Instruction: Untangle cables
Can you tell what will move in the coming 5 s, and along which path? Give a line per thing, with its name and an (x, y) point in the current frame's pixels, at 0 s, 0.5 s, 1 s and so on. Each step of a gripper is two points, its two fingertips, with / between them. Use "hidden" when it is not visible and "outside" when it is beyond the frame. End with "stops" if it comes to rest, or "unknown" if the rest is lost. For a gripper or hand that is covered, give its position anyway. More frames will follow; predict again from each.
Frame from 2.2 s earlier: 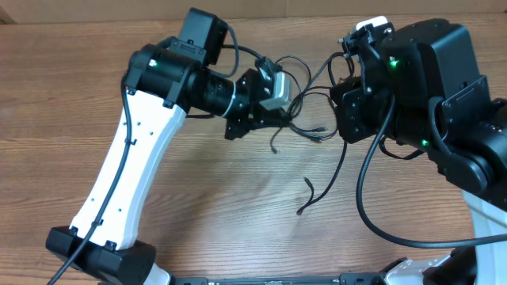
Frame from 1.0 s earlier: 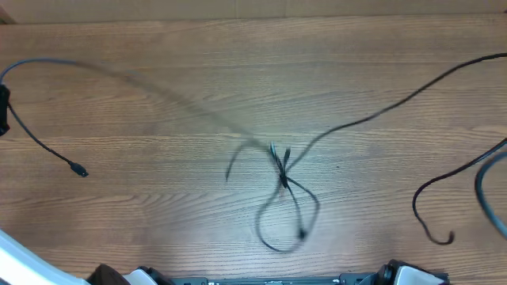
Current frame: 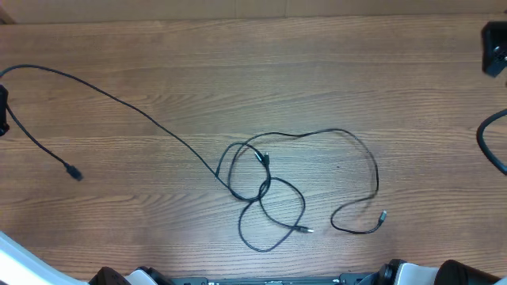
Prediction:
long black cable with thick plug: (131, 131) (136, 127) (136, 127) (137, 127) (138, 127) (139, 127) (121, 101) (110, 106) (113, 136) (122, 135) (128, 136)
long kinked black cable: (313, 174) (309, 170) (309, 170) (309, 170) (309, 170) (309, 170) (282, 160) (278, 124) (329, 74) (418, 58) (498, 40)
short thin black cable: (260, 194) (257, 193) (257, 193) (257, 193) (257, 193) (257, 193) (219, 181) (172, 164) (135, 150) stops
robot's left gripper: (2, 89)/(2, 89) (22, 82)/(22, 81) (22, 81)/(22, 81) (24, 80)/(24, 80) (28, 81)/(29, 81) (29, 80)/(29, 80) (30, 80)/(30, 80) (30, 80)/(30, 80) (33, 80)/(33, 79) (60, 76)/(61, 76) (56, 93)/(56, 93)
robot's right gripper: (481, 34)/outside (343, 78)/(387, 72) (272, 93)/(309, 81) (235, 122)/(267, 138) (218, 144)/(244, 166) (224, 153)/(246, 171) (227, 164)/(227, 164) (252, 55)/(252, 55) outside outside outside

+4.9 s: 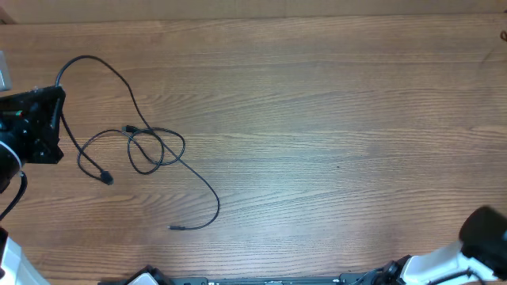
long black cable with thick plug: (129, 136) (124, 136) (124, 136) (124, 136) (124, 136) (124, 136) (118, 109) (108, 66) (177, 23) (304, 44) (297, 58)
long kinked black cable: (502, 38) (479, 46) (478, 70) (479, 62) (476, 73) (476, 76) stops
robot's left gripper: (59, 91)/(60, 91) (51, 95)/(51, 95) (51, 95)/(51, 95) (51, 95)/(51, 95) (51, 94)/(51, 94) (49, 93)/(50, 93) (42, 87)/(42, 87) outside outside outside outside
robot's right gripper: outside outside outside outside (494, 59)/outside outside outside (253, 40)/(283, 12) (297, 19)/outside (315, 24)/outside (300, 16)/(300, 16)

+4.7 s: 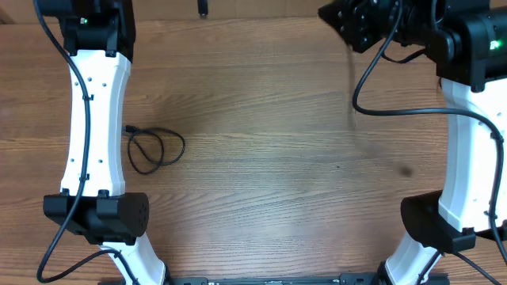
long black cable with thick plug: (349, 71) (263, 49) (324, 65) (461, 67) (483, 92) (485, 99) hidden hidden (504, 83) (498, 109) (494, 123)
robot's left gripper: outside outside outside outside outside outside outside outside outside (112, 4)/outside (112, 5)/outside
robot's right gripper: (323, 12)/(331, 6) (296, 16)/(296, 16) outside outside outside outside outside outside outside outside outside

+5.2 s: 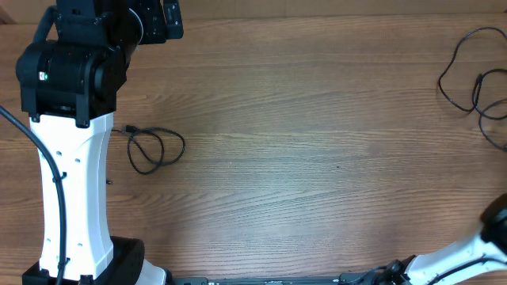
short thin black cable: (135, 150) (135, 150) (135, 150) (135, 150) (135, 150) (135, 150) (135, 150) (135, 150) (135, 150) (165, 140) (205, 127)
robot's left gripper: (112, 4)/(170, 0) outside (22, 13)/outside outside outside/(10, 41) outside/(17, 45) outside/(24, 45) outside/(26, 47) outside/(27, 49) outside/(30, 51) outside/(30, 52)
robot's right gripper: outside (348, 26)/(387, 16) (212, 108)/(236, 81) (168, 170)/(185, 140) (170, 178)/(187, 151) (165, 146)/(192, 125) (193, 137)/(193, 136) (185, 137)/(185, 137) (172, 146)/(172, 146) (198, 131)/(198, 131) (277, 92)/(277, 92)

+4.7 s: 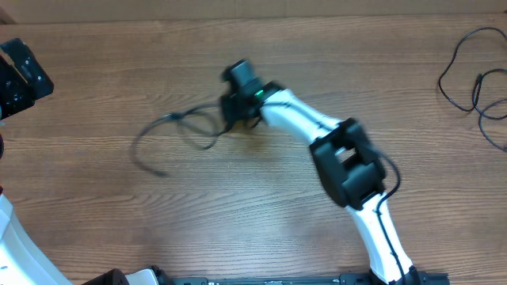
short thin black cable: (185, 133) (219, 124) (246, 116) (246, 116) (246, 116) (245, 116) (249, 127) (250, 131) (250, 131) (252, 136) (258, 146)
robot's left gripper: outside/(30, 52) outside/(36, 50) outside/(40, 49) outside/(41, 49) outside/(41, 50) outside/(41, 50) outside/(41, 50) outside/(44, 53) outside/(44, 54) outside/(44, 54) (40, 54)/(90, 44)
robot's right gripper: (232, 109)/(232, 109) (284, 92)/(284, 92) (267, 107)/(288, 97) (245, 114)/(264, 102) (248, 115)/(267, 103) (252, 112)/(268, 102) (266, 118)/(266, 118) (252, 86)/(271, 77) (254, 119)/(277, 109) (257, 128)/(280, 119) (268, 122)/(268, 122)

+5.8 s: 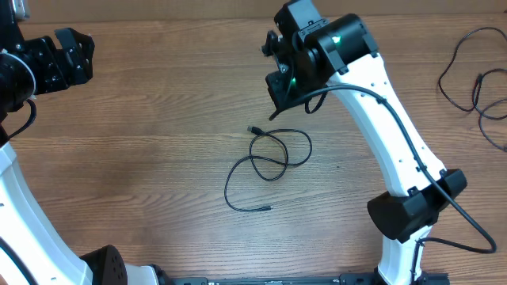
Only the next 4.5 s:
short thin black cable: (266, 163) (266, 163) (266, 163) (267, 123) (269, 83) (265, 92) (249, 117) (223, 116) (196, 115) (215, 73)
robot's left gripper: (42, 53)/(93, 43) (44, 56)/(94, 46) (45, 56)/(93, 46) (46, 57)/(94, 47) (46, 57)/(93, 47) (48, 61)/(95, 50) (50, 62)/(96, 52) (52, 64)/(99, 53) (51, 56)/(97, 47) outside
robot's right gripper: (278, 99)/(278, 99) (263, 114)/(287, 104) (274, 150)/(295, 141) (283, 150)/(284, 150) (280, 103)/(280, 103) (284, 93)/(284, 93) (268, 97)/(268, 97) (251, 147)/(251, 147) (225, 66)/(225, 66) outside

